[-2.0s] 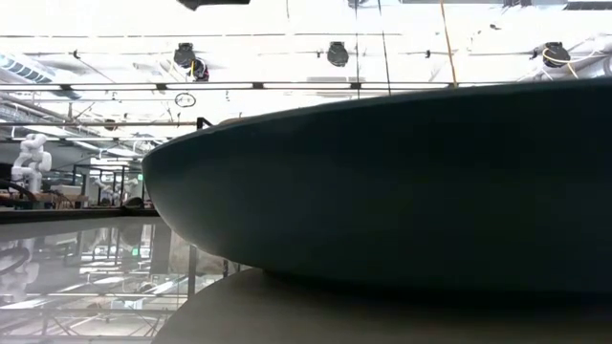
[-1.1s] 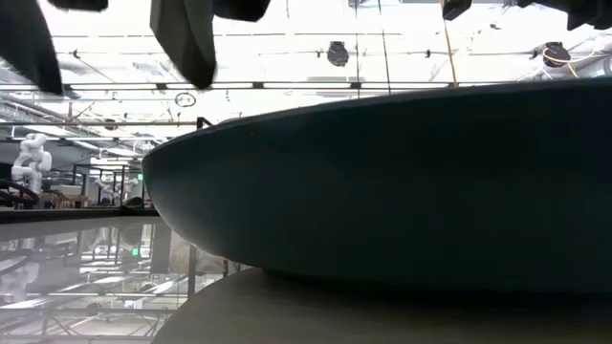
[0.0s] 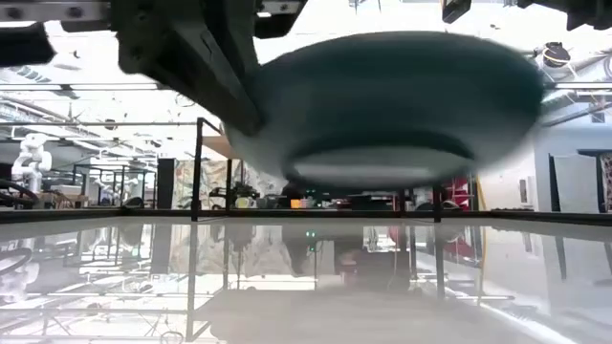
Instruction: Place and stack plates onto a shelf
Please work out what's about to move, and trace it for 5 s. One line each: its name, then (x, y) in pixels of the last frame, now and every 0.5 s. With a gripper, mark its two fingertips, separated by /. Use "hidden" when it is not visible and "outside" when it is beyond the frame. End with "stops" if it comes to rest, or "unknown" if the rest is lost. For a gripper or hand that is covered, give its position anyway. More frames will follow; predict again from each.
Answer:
dark green plate: (382, 110) (302, 41) (277, 85) (271, 100) (267, 116) stops
robot's left gripper: (259, 128)/(256, 129) (263, 46)/(262, 47) (256, 93)/(255, 93) (254, 98)/(254, 99) (252, 114)/(248, 116) (251, 100)/(247, 102) (239, 59)/(238, 58) (228, 29)/(228, 22) (229, 16)/(227, 5) (230, 19)/(229, 8) (232, 26)/(231, 15)
robot's right gripper: outside outside outside outside outside outside outside (437, 13)/(426, 27) (557, 115)/(531, 134) outside/(610, 197) outside/(602, 187)

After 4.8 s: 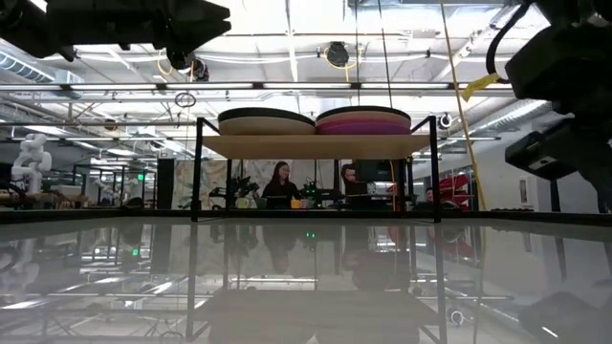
teal plate: hidden hidden hidden hidden (330, 40) (302, 72) (273, 106) (269, 114) stops
robot's left gripper: (231, 25)/(230, 14) (232, 27)/(231, 16) (232, 30)/(231, 18) (232, 28)/(230, 17) (216, 7)/outside (210, 35)/(209, 27) (209, 47)/(209, 39) (209, 50)/(208, 42) (203, 79)/(202, 70) (135, 103)/(119, 89) (14, 178)/outside
robot's right gripper: outside outside outside (526, 178)/(526, 178) (370, 53)/(370, 53) (320, 55)/(320, 55) (303, 107)/(303, 107) (298, 107)/(300, 109) (320, 48)/(322, 53) (384, 1)/(379, 11) (402, 4)/(395, 15)

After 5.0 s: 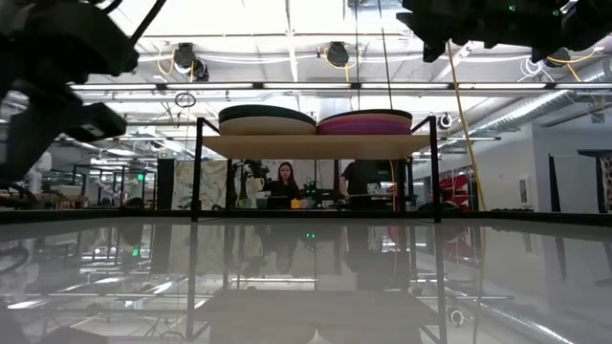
dark green plate: hidden hidden hidden (113, 78) (229, 47) (266, 91) (267, 110) stops
robot's left gripper: (14, 178)/outside outside outside (118, 124)/(117, 123) (227, 48)/(227, 47) (246, 101)/(246, 101) (241, 121)/(242, 119) (244, 120)/(248, 116) (232, 77)/(238, 70) (194, 18)/(194, 17) (171, 32)/(171, 32)
robot's right gripper: (402, 4)/(395, 15) (402, 5)/(395, 16) (402, 6)/(395, 18) (402, 6)/(395, 18) (402, 8)/(395, 19) (402, 14)/(395, 25) (402, 20)/(395, 32) (402, 20)/(395, 32) (411, 27)/(404, 38) (451, 41)/(445, 49) (468, 66)/(462, 73)

